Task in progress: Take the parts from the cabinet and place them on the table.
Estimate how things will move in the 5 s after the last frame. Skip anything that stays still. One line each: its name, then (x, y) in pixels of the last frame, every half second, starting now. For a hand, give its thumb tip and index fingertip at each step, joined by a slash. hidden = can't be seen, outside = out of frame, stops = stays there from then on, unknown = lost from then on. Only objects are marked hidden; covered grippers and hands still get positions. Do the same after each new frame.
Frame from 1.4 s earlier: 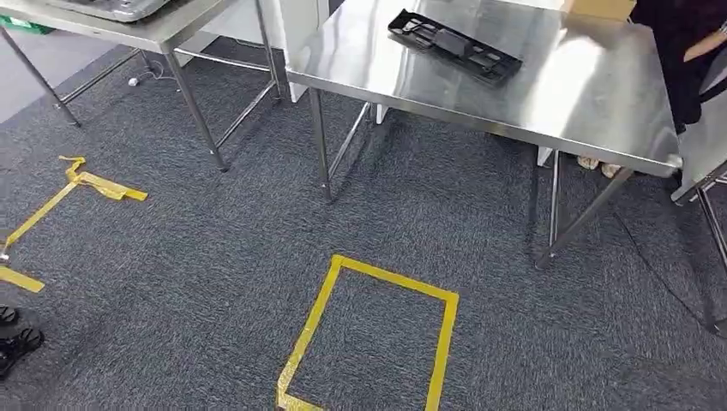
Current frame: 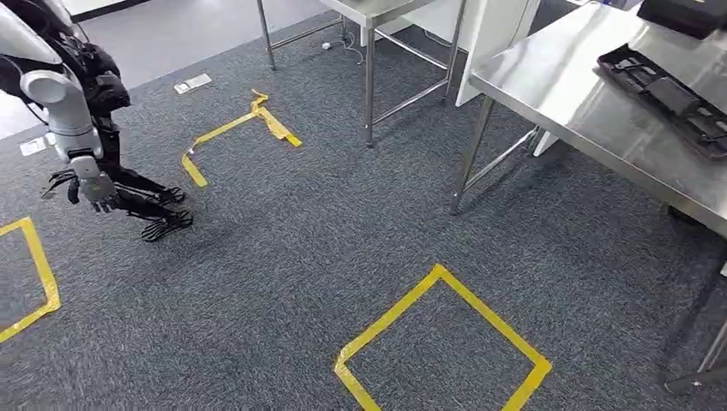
humanoid robot hand on the left: (50, 178)/(42, 195) (106, 146)/(97, 162) (189, 119)/(179, 131) (254, 105)/(244, 115) (318, 93)/(306, 102) (374, 94)/(360, 102) (441, 109)/(425, 115) (508, 123)/(491, 128) (578, 142)/(559, 145) (647, 172)/(624, 173) outside
humanoid robot hand on the right: (75, 202)/(98, 211) (125, 171)/(144, 183) (202, 143)/(217, 156) (263, 129)/(274, 143) (322, 118)/(330, 133) (374, 118)/(381, 135) (437, 135)/(441, 153) (500, 152)/(502, 170) (566, 173)/(566, 191) (628, 204)/(623, 221) outside

